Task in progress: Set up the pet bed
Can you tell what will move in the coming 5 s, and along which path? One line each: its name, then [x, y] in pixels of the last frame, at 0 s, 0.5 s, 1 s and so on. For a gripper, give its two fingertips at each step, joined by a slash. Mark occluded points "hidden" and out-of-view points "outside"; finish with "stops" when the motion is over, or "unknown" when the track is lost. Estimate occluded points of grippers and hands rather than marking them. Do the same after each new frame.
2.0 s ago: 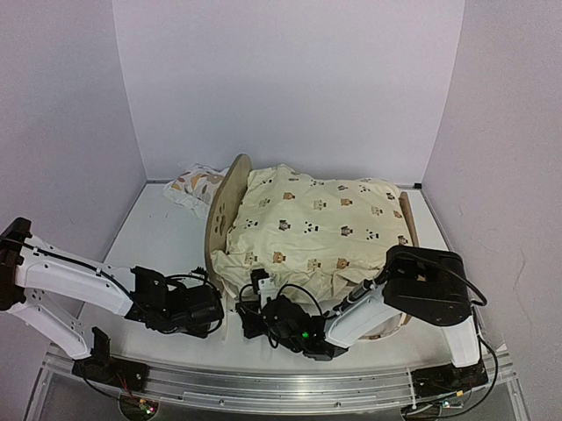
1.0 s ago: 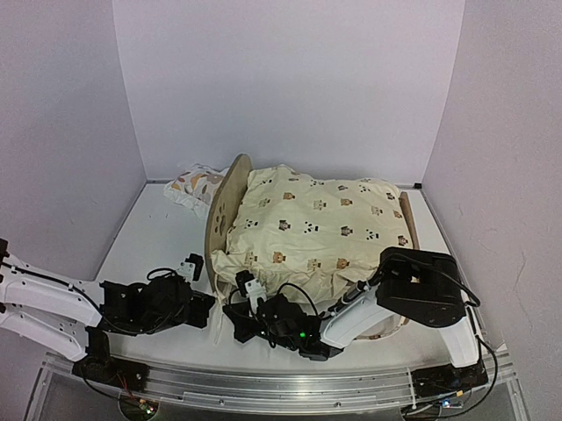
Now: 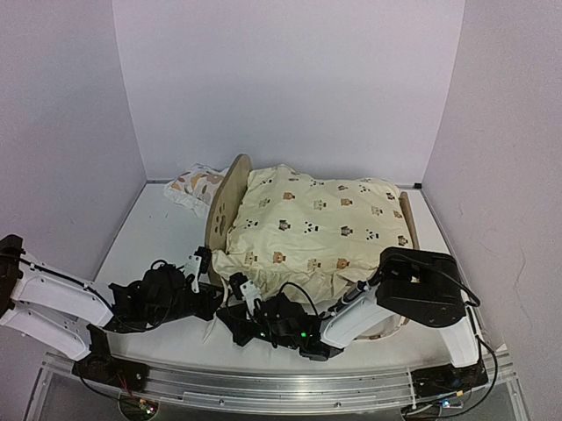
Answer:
robot's left gripper: [228, 292]/[228, 292] [229, 294]/[229, 294] [226, 294]/[226, 294] [226, 293]/[226, 293] [226, 292]/[226, 292] [225, 290]/[225, 290] [223, 288]/[223, 288] [223, 287]/[223, 287] [221, 287]/[222, 288] [207, 293]/[223, 298] [214, 318]/[228, 323]
robot's right gripper: [218, 312]/[219, 311] [230, 321]/[239, 314] [245, 307]/[251, 301] [245, 297]/[248, 293] [235, 298]/[241, 290] [230, 298]/[236, 288] [224, 294]/[232, 281] [222, 292]/[228, 281] [223, 283]/[223, 283] stops

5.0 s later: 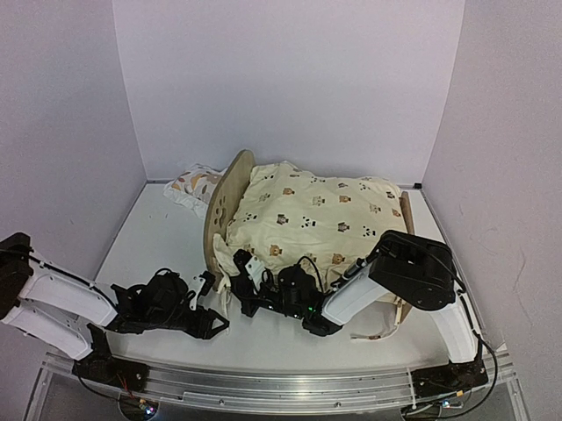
wooden pet bed frame: [310, 240] [310, 240] [310, 240] [310, 240] [310, 240] [310, 240] [310, 240] [310, 240] [309, 239] [326, 245] [335, 234]
cream animal-print mattress with ties: [314, 230] [314, 230] [314, 230] [314, 230] [314, 230] [314, 230] [314, 230] [314, 230] [313, 229] [328, 240] [337, 230]
robot's left gripper: [214, 318]/[228, 323] [230, 319]/[230, 319] [217, 309]/[217, 309] [210, 312]/[210, 312] [213, 309]/[213, 309] [206, 306]/[220, 307] [200, 251]/[226, 253] [208, 243]/[222, 246] [209, 239]/[217, 240] [226, 219]/[233, 221] [245, 194]/[257, 197]
robot's right gripper: [225, 279]/[225, 279] [227, 281]/[227, 281] [238, 267]/[238, 267] [218, 222]/[218, 222] [220, 194]/[220, 194] [252, 182]/[272, 169] [360, 183]/[396, 178] [391, 178]/[410, 185] [400, 197]/[407, 199] [436, 232]/[440, 234] [426, 233]/[447, 245]

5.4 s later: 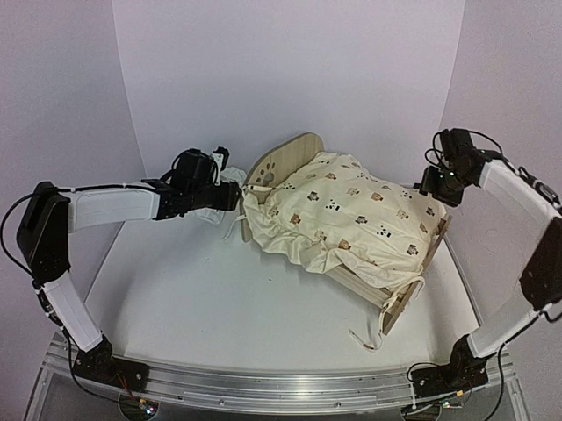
wooden pet bed frame: [341, 225] [341, 225] [339, 228] [330, 241] [311, 248] [290, 243] [288, 241] [298, 232] [308, 227] stops
cream animal-print mattress with ties: [342, 221] [342, 221] [342, 225] [334, 237] [316, 244] [295, 240] [292, 238] [302, 229] [312, 223] stops
robot's left gripper: [221, 191]/[241, 194] [239, 228]/[254, 232] [250, 252]/[264, 255] [236, 239]/[250, 240] [239, 209]/[252, 211] [241, 197]/[253, 199] [235, 201]/[248, 202] [225, 221]/[240, 219] [218, 215]/[241, 216] [187, 194]/[213, 184] [209, 191]/[222, 186]
robot's right gripper: [421, 190]/[439, 198] [410, 183]/[421, 185] [404, 207]/[413, 209] [395, 238]/[403, 242] [375, 262]/[385, 265] [362, 264]/[373, 268] [358, 266]/[371, 269] [364, 238]/[376, 242] [375, 214]/[393, 218] [396, 196]/[429, 201] [400, 215]/[433, 221]

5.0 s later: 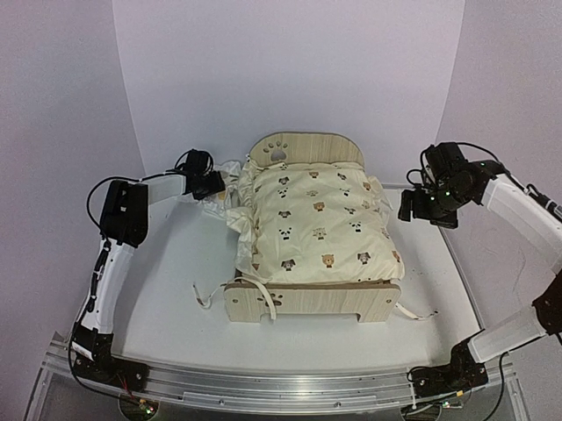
small white ruffled pillow: [211, 188] [215, 183] [271, 156] [294, 161] [299, 162] [299, 163] [297, 161] stops
robot's left gripper: [209, 191]/[222, 186] [207, 191]/[208, 191] [270, 154]/[270, 154] [301, 172]/[320, 168] [300, 154]/[326, 157] [293, 171]/[310, 176] [311, 189]/[324, 194] [325, 171]/[339, 175] [312, 186]/[332, 192] [237, 140]/[266, 144] [159, 207]/[195, 210]
robot's right gripper: [400, 215]/[433, 221] [399, 213]/[431, 221] [407, 201]/[438, 212] [407, 208]/[438, 219] [404, 211]/[436, 222] [402, 212]/[433, 223] [401, 216]/[432, 227] [401, 218]/[432, 228] [400, 218]/[431, 228] [390, 197]/[418, 209] [379, 220]/[402, 232]

